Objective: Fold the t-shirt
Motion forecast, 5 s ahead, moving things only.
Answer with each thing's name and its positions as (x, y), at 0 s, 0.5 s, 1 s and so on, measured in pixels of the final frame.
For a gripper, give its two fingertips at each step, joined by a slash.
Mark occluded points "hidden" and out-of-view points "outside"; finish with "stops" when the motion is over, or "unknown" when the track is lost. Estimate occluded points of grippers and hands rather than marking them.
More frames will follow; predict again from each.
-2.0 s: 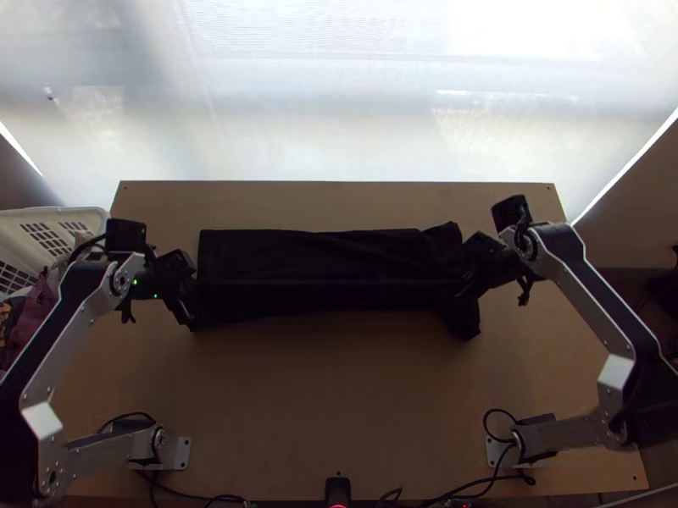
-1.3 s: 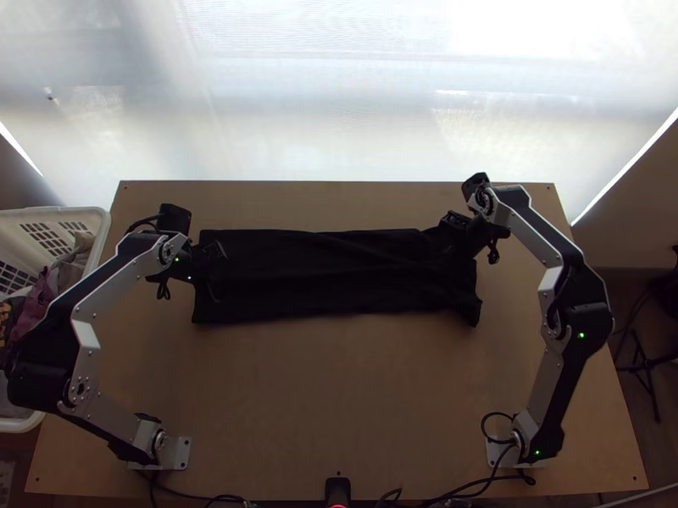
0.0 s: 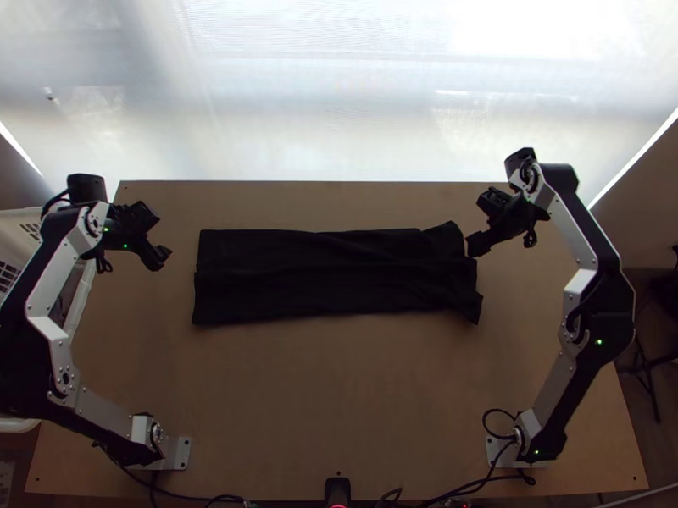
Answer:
robot's left gripper: (154, 228)/(175, 255) (207, 249)/(214, 255) (240, 279)/(241, 280) (233, 304)/(249, 310) (215, 296)/(238, 324) (227, 306)/(241, 338) (230, 299)/(242, 330) (218, 283)/(232, 312) (230, 294)/(242, 325) (240, 287)/(249, 318) (239, 282)/(247, 312)
robot's right gripper: (464, 257)/(490, 242) (428, 253)/(430, 251) (381, 272)/(381, 272) (376, 269)/(376, 269) (386, 262)/(386, 262) (386, 258)/(386, 258) (389, 256)/(389, 256) (390, 259)/(390, 259) (388, 263)/(388, 263) stops

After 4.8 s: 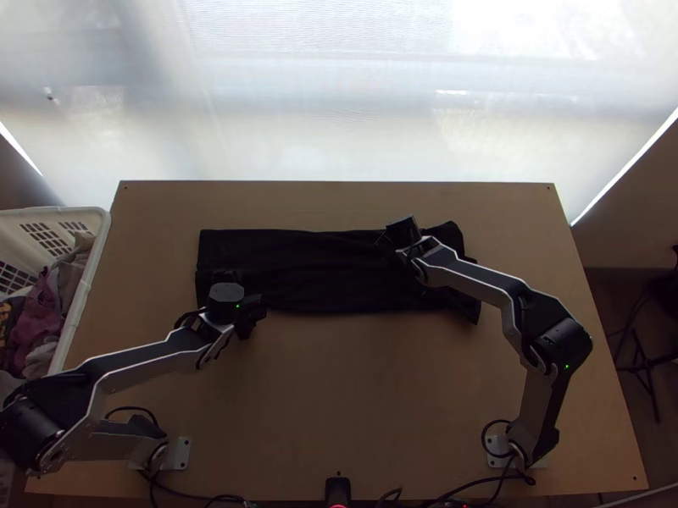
black t-shirt: (338, 272) (338, 271) (339, 271) (353, 271) (368, 272) (392, 270) (411, 272) stops
robot's left gripper: (239, 283)/(248, 313) (239, 281)/(246, 307) (236, 285)/(237, 287) (253, 266)/(254, 269) (297, 256)/(297, 258) (377, 247)/(377, 249) (440, 273)/(439, 274) (449, 279)/(430, 303) (427, 275)/(411, 307) (396, 245)/(397, 283) (343, 272)/(353, 285)
robot's right gripper: (386, 264)/(386, 264) (386, 267)/(386, 267) (388, 269)/(388, 269) (389, 262)/(389, 262) (416, 243)/(416, 243) (472, 245)/(472, 245) (513, 256)/(513, 256) (521, 260)/(521, 260) (518, 262)/(518, 262) (506, 262)/(506, 262) (459, 253)/(459, 253)

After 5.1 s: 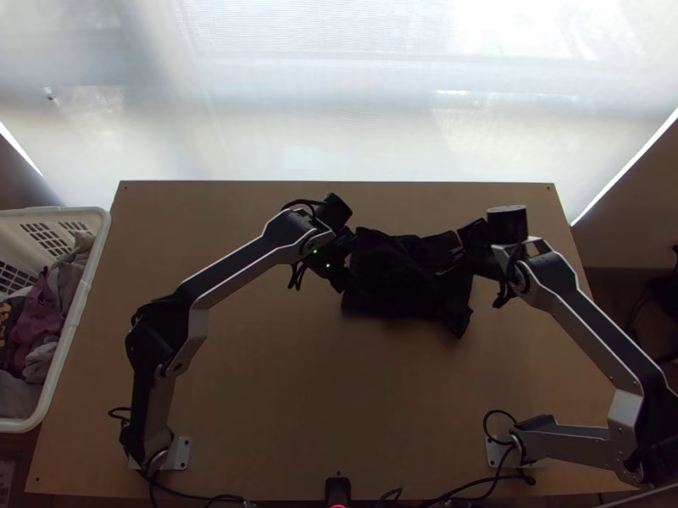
black t-shirt: (409, 277) (409, 277) (408, 277) (408, 276) (411, 275) (421, 272) (431, 269) (436, 267) stops
robot's left gripper: (341, 281)/(350, 290) (344, 297)/(352, 303) (338, 293)/(347, 299) (340, 294)/(348, 300) (340, 294)/(348, 300) (346, 281)/(362, 294) (383, 272)/(397, 281) (385, 282)/(389, 284) (377, 286)/(381, 288) stops
robot's right gripper: (447, 253)/(447, 253) (410, 267)/(410, 267) (392, 265)/(392, 265) (389, 288)/(389, 288) (410, 283)/(410, 283) (450, 279)/(450, 279) (448, 278)/(448, 278) (446, 276)/(446, 276) (484, 269)/(484, 269) (528, 259)/(528, 259) (448, 252)/(448, 252)

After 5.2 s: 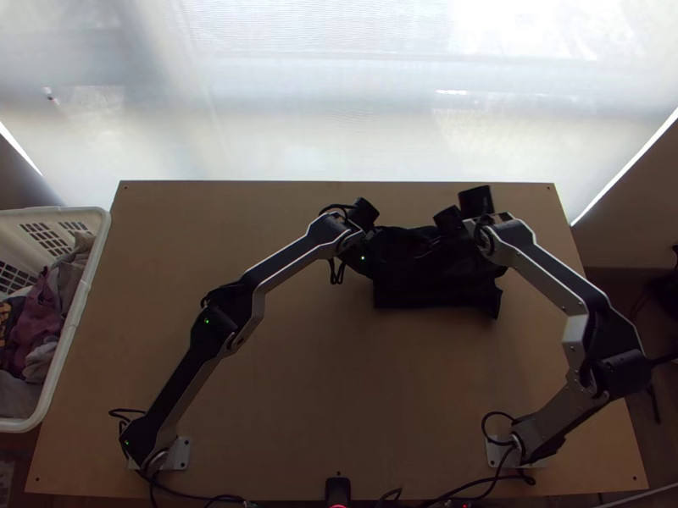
robot's left gripper: (375, 290)/(377, 291) (375, 290)/(377, 291) (376, 290)/(378, 291) (376, 289)/(378, 290) (377, 289)/(379, 290) (377, 289)/(379, 290) (377, 289)/(379, 291) (377, 289)/(379, 291) (367, 272)/(389, 283) (370, 241)/(394, 249) (319, 209)/(343, 213)
robot's right gripper: (426, 249)/(426, 249) (398, 254)/(398, 254) (428, 256)/(428, 256) (475, 227)/(475, 227) (484, 225)/(484, 225) (448, 268)/(448, 268) (460, 268)/(460, 268) (515, 254)/(515, 254) (515, 264)/(540, 256) (460, 290)/(489, 268) (402, 313)/(424, 280)

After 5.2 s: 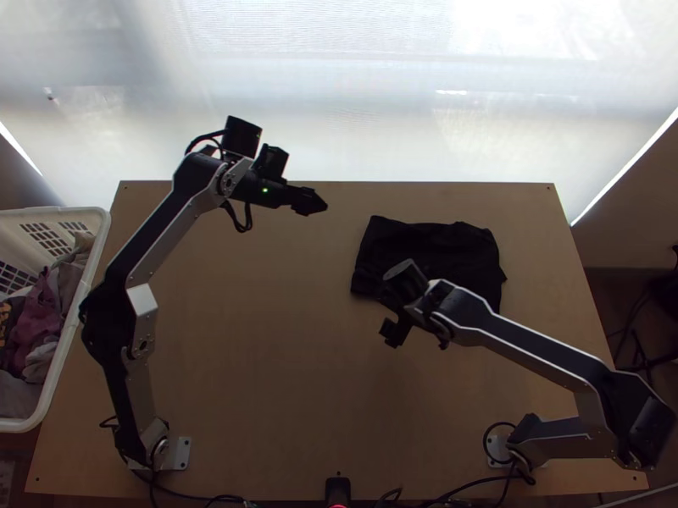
black t-shirt: (429, 266) (429, 266) (429, 266) (429, 266) (430, 264) (427, 258) (415, 232) (403, 179) (401, 166) (427, 184) (474, 207)
robot's left gripper: (300, 203)/(325, 210) (248, 185)/(277, 191) (221, 187)/(250, 194) (207, 186)/(237, 191) (201, 187)/(231, 191) (188, 185)/(218, 188) (184, 184)/(215, 184) (192, 191)/(223, 192) (195, 201)/(226, 203) (200, 206)/(231, 208) (216, 210)/(246, 214)
robot's right gripper: (384, 321)/(403, 286) (363, 327)/(377, 293) (363, 315)/(375, 283) (378, 292)/(388, 264) (381, 275)/(386, 259) (380, 251)/(381, 249) (379, 176)/(381, 174) (402, 115)/(403, 114) (407, 105)/(408, 104) (456, 122)/(458, 121) (531, 174)/(533, 173)

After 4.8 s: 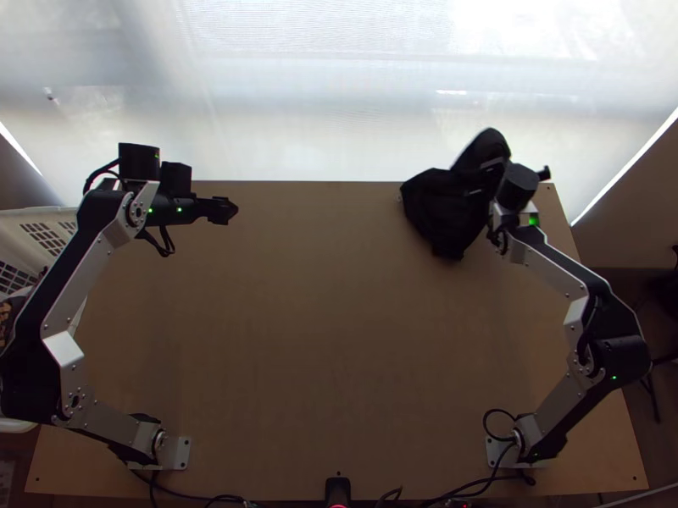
black t-shirt: (457, 198) (500, 220) (514, 224) (514, 224) (514, 224) (514, 224) (514, 225) (515, 233) (516, 240) stops
robot's left gripper: (209, 209)/(239, 212) (223, 214)/(253, 218) (227, 220)/(256, 226) (225, 230)/(255, 238) (214, 243)/(244, 251) (205, 253)/(236, 261) (200, 257)/(231, 264) (197, 258)/(229, 264) (195, 257)/(227, 264) (196, 260)/(228, 268) (189, 271)/(223, 282)
robot's right gripper: (503, 156)/(505, 155) (565, 194)/(567, 193) (572, 214)/(608, 210) (607, 206)/(635, 206) (545, 188)/(545, 188) (516, 207)/(516, 207) (517, 223)/(520, 223) (506, 234)/(537, 231) (526, 239)/(564, 237) (569, 222)/(617, 224) (557, 263)/(611, 265)

